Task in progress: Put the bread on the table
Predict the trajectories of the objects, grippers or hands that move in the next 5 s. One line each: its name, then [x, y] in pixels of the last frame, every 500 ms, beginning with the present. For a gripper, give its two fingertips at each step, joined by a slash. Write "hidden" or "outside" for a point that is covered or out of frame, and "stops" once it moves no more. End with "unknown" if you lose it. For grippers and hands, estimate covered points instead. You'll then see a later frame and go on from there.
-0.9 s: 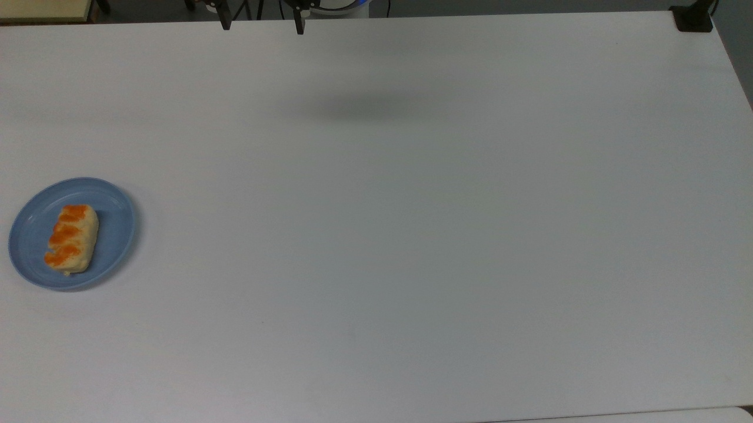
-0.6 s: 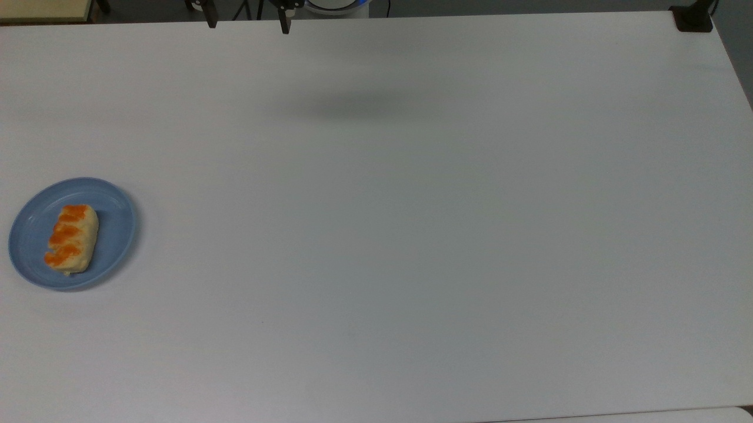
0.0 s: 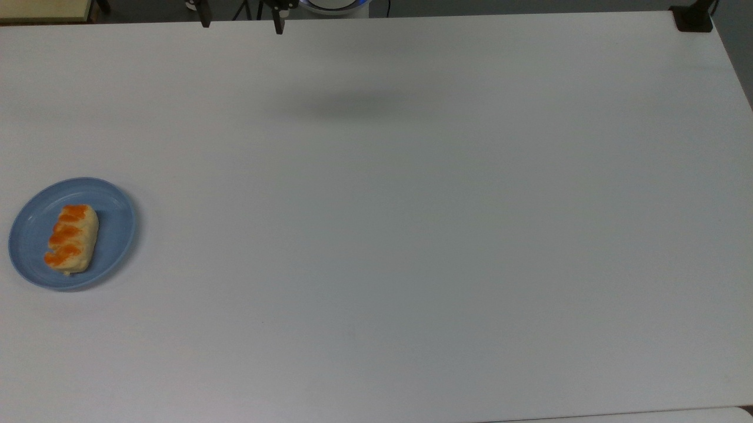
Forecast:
golden bread roll: [72, 240] [72, 240] [72, 240] [72, 240] [69, 241] [52, 238] [122, 217] [261, 211] [331, 138] [340, 125] [341, 122]
gripper: [209, 27]/[274, 33] [128, 83]/[191, 97] [70, 152]/[127, 169] [51, 190]/[102, 209] [52, 211]/[95, 231] [58, 228]/[70, 234] [99, 189]/[110, 193] [258, 189]/[269, 192] [321, 118]/[331, 120] [326, 110]/[336, 112] [315, 109]/[347, 113]

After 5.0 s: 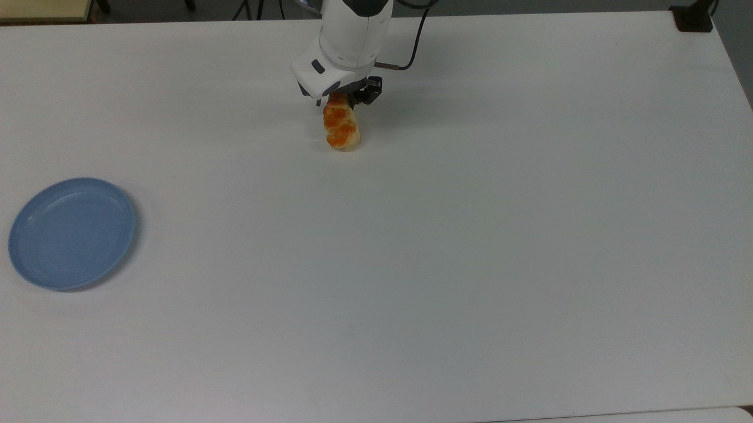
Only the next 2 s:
gripper: [316, 109]/[346, 113] [307, 104]/[353, 110] [261, 56]/[317, 66] [173, 11]/[232, 20] [179, 2]/[244, 2]

